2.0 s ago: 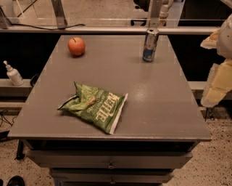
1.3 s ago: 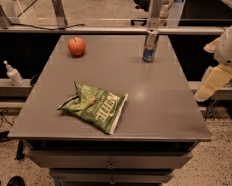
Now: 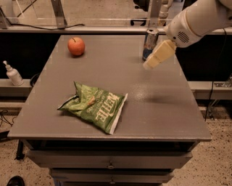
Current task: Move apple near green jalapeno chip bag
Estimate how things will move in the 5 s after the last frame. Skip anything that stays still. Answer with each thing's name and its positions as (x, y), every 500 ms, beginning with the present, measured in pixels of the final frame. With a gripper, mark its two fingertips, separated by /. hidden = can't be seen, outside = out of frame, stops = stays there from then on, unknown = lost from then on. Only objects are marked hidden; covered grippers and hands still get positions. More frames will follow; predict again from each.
robot gripper: (145, 67)/(161, 31) (140, 65)/(157, 29) (126, 57)/(144, 26) (113, 48)/(133, 22) (97, 45)/(117, 21) (84, 46)/(101, 24) (74, 51)/(90, 29) (67, 54)/(81, 35) (62, 57)/(76, 37) (61, 57)/(74, 38) (64, 53)/(74, 38)

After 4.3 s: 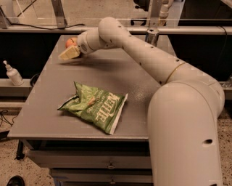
red apple: (74, 46) (74, 45) (74, 45) (83, 45) (97, 50) (113, 62) (125, 76) (132, 83) (133, 84) (135, 84) (136, 84)
robot gripper: (59, 58)/(74, 38) (63, 54)/(74, 38) (66, 50)/(74, 37) (74, 50)/(82, 37) (87, 55)/(96, 41) (103, 67)/(112, 53) (115, 81)/(124, 66) (121, 89)/(130, 73) (123, 91)/(131, 74) (125, 91)/(133, 73) (129, 103)/(144, 67)

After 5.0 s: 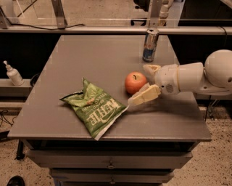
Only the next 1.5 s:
robot gripper: (129, 103)/(144, 67) (134, 102)/(149, 66) (153, 95)/(168, 58) (180, 85)/(194, 47)

